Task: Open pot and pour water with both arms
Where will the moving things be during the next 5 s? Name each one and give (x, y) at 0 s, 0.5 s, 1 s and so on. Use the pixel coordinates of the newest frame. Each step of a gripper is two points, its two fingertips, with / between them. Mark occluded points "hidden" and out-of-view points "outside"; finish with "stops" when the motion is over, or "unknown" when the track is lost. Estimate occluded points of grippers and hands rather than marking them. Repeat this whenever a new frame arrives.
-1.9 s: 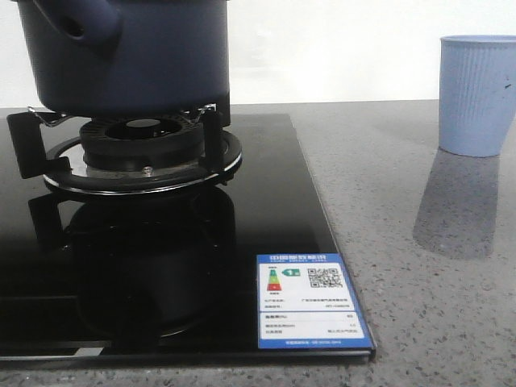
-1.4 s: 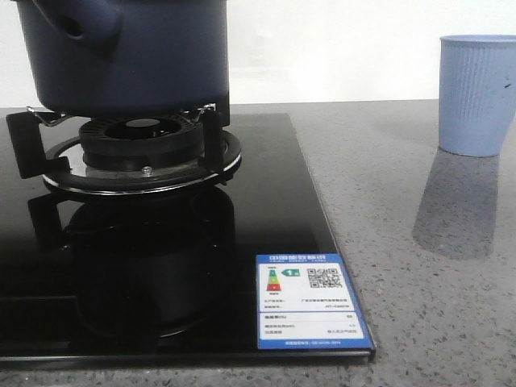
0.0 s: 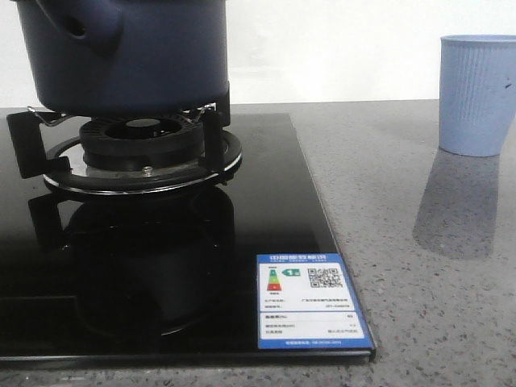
light blue ribbed cup: (477, 95) (477, 95) (477, 95) (477, 95) (477, 95) (477, 95) (477, 95) (478, 95) (478, 85) (453, 42) (381, 5)
right black gripper: outside outside outside (492, 55)/(514, 58) (471, 75)/(504, 74) (448, 92)/(489, 87) (427, 104)/(471, 94) (423, 104)/(462, 96) (422, 95)/(455, 88) (418, 61)/(447, 58) outside

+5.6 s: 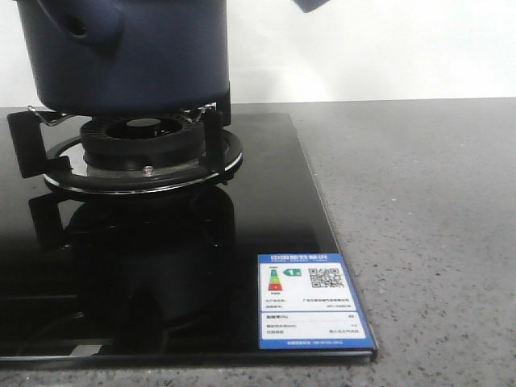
light blue ribbed cup: (310, 3) (291, 3) (290, 2) hidden hidden hidden hidden hidden hidden hidden (490, 0)

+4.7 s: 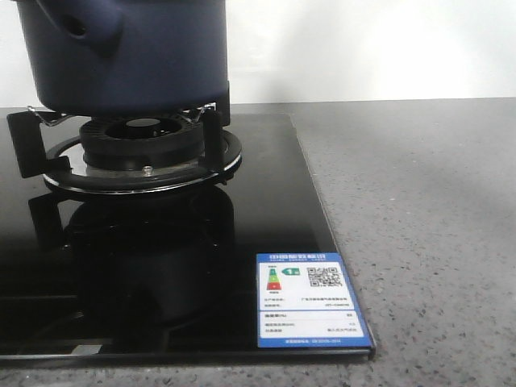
light blue ribbed cup: hidden (490, 0) (502, 8) (481, 48) (477, 67) (473, 86) (475, 95) (484, 95) (487, 99) stops
right black gripper: outside outside outside (445, 67)/(472, 61) (437, 81)/(465, 75) (428, 95)/(459, 88) (448, 95)/(476, 90) (485, 84)/(508, 81) outside outside outside

